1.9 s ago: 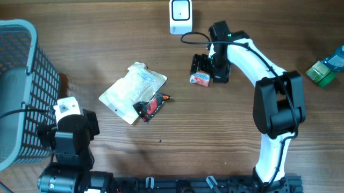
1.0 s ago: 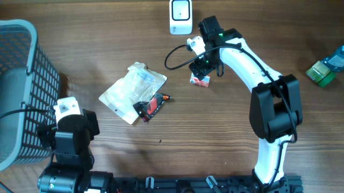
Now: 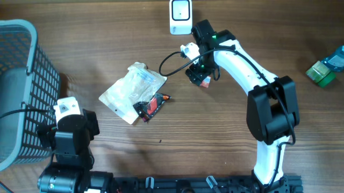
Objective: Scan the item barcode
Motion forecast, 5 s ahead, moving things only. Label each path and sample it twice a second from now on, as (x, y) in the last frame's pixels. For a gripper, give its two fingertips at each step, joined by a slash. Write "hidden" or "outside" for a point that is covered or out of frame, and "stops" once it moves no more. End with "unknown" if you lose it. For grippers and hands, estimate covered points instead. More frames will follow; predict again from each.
small red and white pack: (200, 80) (201, 81) (190, 86) (175, 62) (176, 51) (184, 51) (186, 55) (185, 69) (183, 67) (179, 53) (172, 32)
robot's right gripper: (193, 81)/(206, 68) (197, 81)/(207, 71) (190, 86)/(193, 83) (177, 62)/(177, 64) (174, 34)/(174, 36) (187, 43)/(188, 46) (188, 59)/(188, 62) (188, 62)/(188, 65) (186, 73)/(186, 75) (181, 50)/(181, 52) (174, 24)/(174, 26)

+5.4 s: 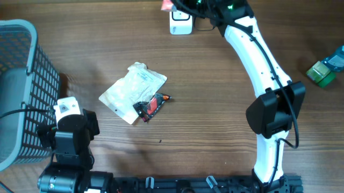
small red and white pack: (168, 4) hidden hidden hidden (293, 78) (302, 93) (305, 91) stops
black and red packet: (151, 106) (151, 106) (151, 106) (151, 106) (151, 106) (151, 106) (151, 106) (151, 106) (151, 106) (150, 101) (160, 82)
robot's right gripper: outside (189, 5)/(191, 5) (182, 9)/(185, 9) (191, 23)/(193, 23) (300, 78)/(302, 80) (273, 43)/(298, 61) (153, 99)/(178, 104) (148, 99)/(164, 110) (152, 102)/(161, 109) (150, 99)/(153, 101) (152, 86)/(153, 87)

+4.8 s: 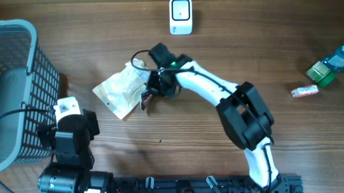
black and red packet: (149, 96) (182, 54) (181, 38) (181, 38) (182, 35) (180, 38) (188, 25) hidden hidden (173, 3) hidden
robot's right gripper: (151, 93)/(152, 93) (179, 47)/(179, 47) (179, 31)/(179, 32) (179, 30)/(179, 31) (179, 30)/(179, 31) (174, 19)/(174, 20) (197, 20)/(198, 20) (172, 2)/(172, 2) (171, 4)/(172, 4) (173, 8)/(174, 7) outside

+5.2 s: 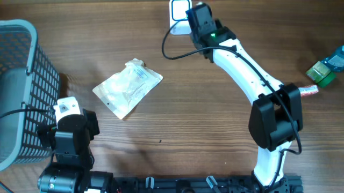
small red and white pack: (305, 91) (305, 91) (309, 104) hidden (310, 104) (310, 104) (310, 104) (310, 104) (310, 104) hidden hidden
black and red packet: hidden (276, 80) (294, 86) hidden (296, 84) (296, 84) (296, 84) (296, 84) (296, 84) hidden (296, 84)
white pouch with brown label: (127, 88) (127, 88) (127, 88) (127, 88) (127, 88) (127, 88) (127, 88) (128, 88) (142, 84) (162, 77) (164, 76)
green lidded jar: (321, 74) (321, 74) hidden (332, 79) stops
robot's left gripper: (48, 121)/(83, 112) (48, 120)/(83, 112) (48, 120)/(83, 112) (48, 120)/(83, 112) (49, 111)/(85, 108) (114, 86)/(140, 86) (116, 63)/(116, 63) (108, 73)/(108, 73) (116, 87)/(116, 87) (146, 87)/(146, 87) (125, 78)/(150, 78)
robot's right gripper: (213, 33)/(214, 33) (283, 71)/(284, 72) (283, 71)/(305, 84) (239, 52)/(260, 64) (209, 61)/(232, 72) (210, 63)/(234, 73) (213, 63)/(238, 72) (213, 64)/(238, 73) (214, 66)/(238, 75) (221, 73)/(238, 88) (193, 78)/(206, 90)

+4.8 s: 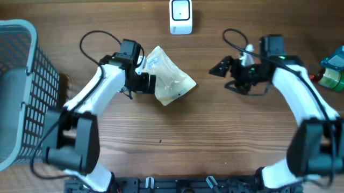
white pouch with brown label: (167, 77) (159, 74) (152, 72) (189, 75) (211, 85) (199, 101) (197, 107) (197, 107) (197, 107) (195, 108) (193, 109)
robot's left gripper: (130, 88)/(154, 89) (112, 71)/(138, 68) (110, 70)/(136, 68) (113, 68)/(138, 66) (117, 61)/(142, 58) (100, 60)/(125, 55) (117, 74)/(141, 68) (134, 89)/(157, 79) (162, 100)/(162, 99) (182, 118)/(182, 118) (181, 127)/(181, 127)
robot's right gripper: (211, 72)/(226, 86) (178, 75)/(191, 88) (168, 82)/(169, 83) (195, 65)/(195, 65) (217, 85)/(217, 84) (179, 106)/(201, 95) (204, 83)/(225, 87) (208, 100)/(222, 105) (209, 102)/(216, 107) (199, 93)/(205, 99) (191, 104)/(195, 108)

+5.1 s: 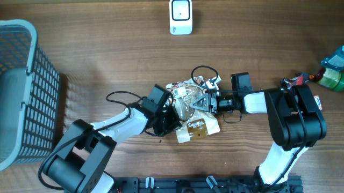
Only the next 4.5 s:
white pouch with brown label: (193, 109) (192, 108) (205, 90) (216, 75) (216, 64) (223, 20) hidden hidden (184, 10) (193, 24)
robot's left gripper: (181, 127)/(181, 127) (181, 126)/(181, 126) (155, 107)/(173, 94) (131, 76)/(153, 67) (131, 76)/(153, 67) (131, 76)/(153, 67) (126, 72)/(148, 64) (79, 69)/(100, 55) stops
robot's right gripper: (191, 106)/(194, 109) (192, 105)/(192, 106) (205, 87)/(205, 87) (218, 73)/(218, 73) (218, 59)/(217, 60) (228, 5)/(229, 6) (209, 12)/(211, 11) (198, 18)/(199, 17) (198, 12)/(199, 11) (191, 22)/(192, 21)

